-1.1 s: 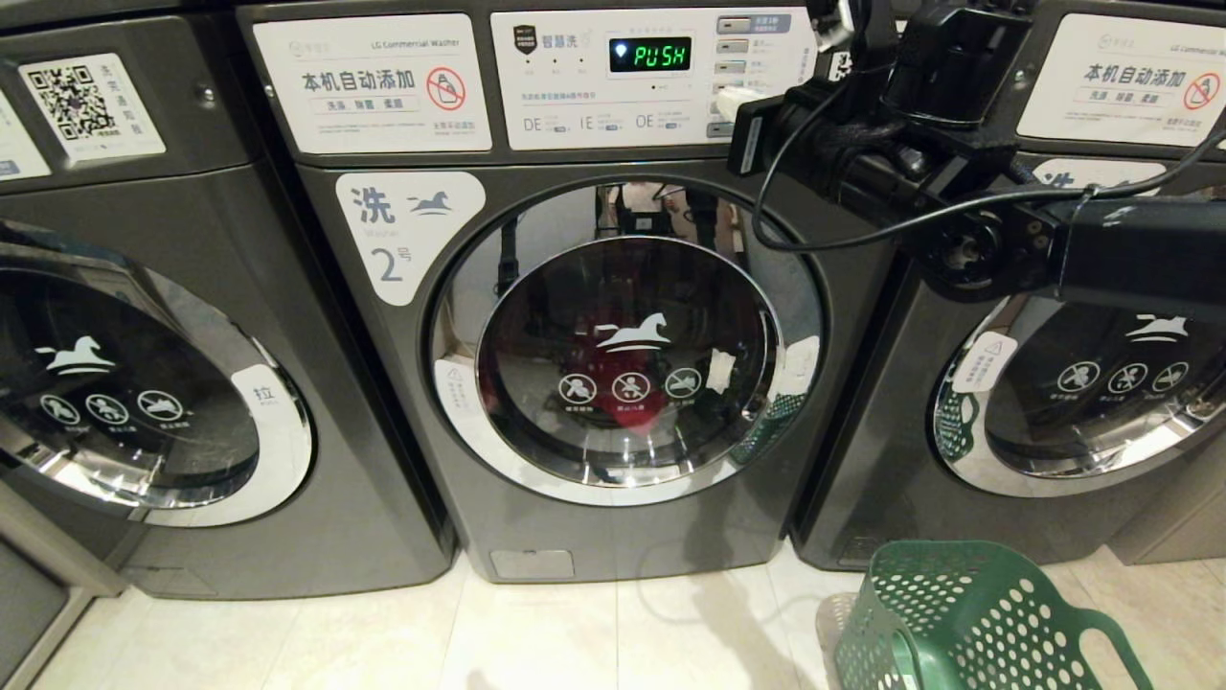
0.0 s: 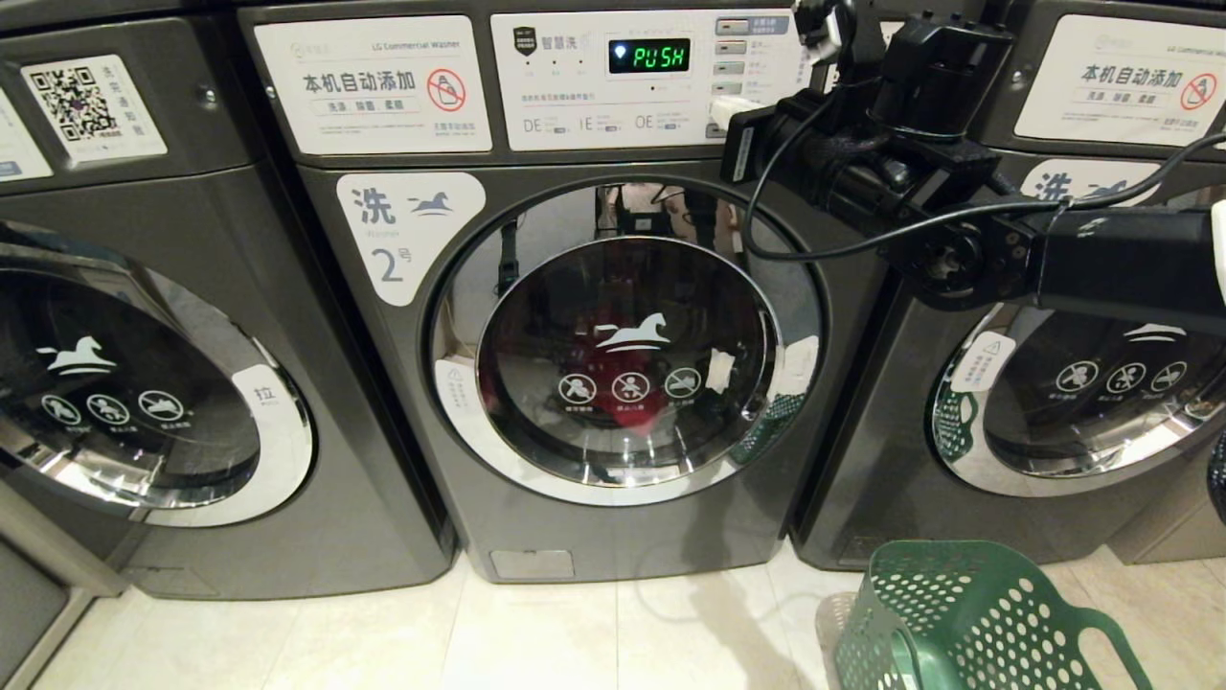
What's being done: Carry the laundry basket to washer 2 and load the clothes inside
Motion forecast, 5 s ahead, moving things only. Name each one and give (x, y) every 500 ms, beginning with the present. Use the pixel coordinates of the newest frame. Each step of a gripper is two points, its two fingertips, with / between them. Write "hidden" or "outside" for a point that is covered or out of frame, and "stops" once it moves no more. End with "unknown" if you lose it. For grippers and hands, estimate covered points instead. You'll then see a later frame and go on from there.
robot's right gripper: (728, 102)/(731, 102) (738, 96)/(741, 95) (744, 90)/(748, 90) (725, 117)/(729, 116) (720, 121)/(724, 120) (728, 120)/(731, 119) (742, 127)/(745, 127) (744, 131)/(747, 131) (737, 128)/(741, 128) (719, 140)/(723, 139) (805, 176)/(809, 175)

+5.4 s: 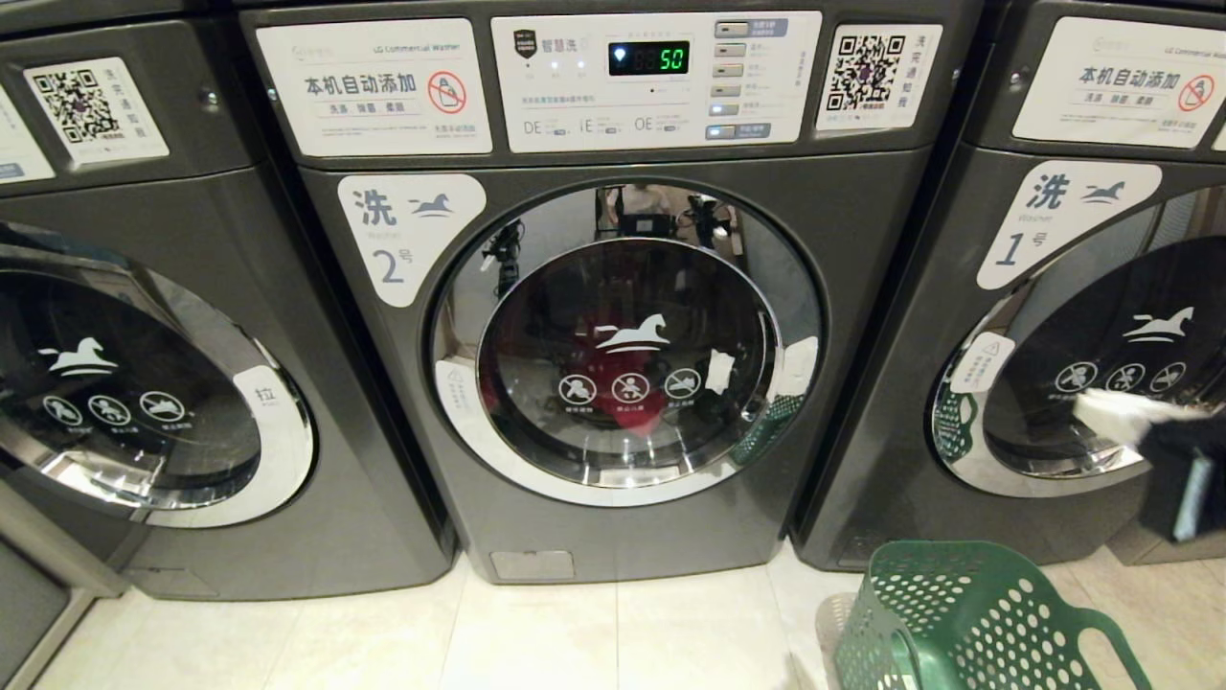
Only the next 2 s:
robot's right gripper: (1083, 397)/(1088, 396) outside outside outside outside

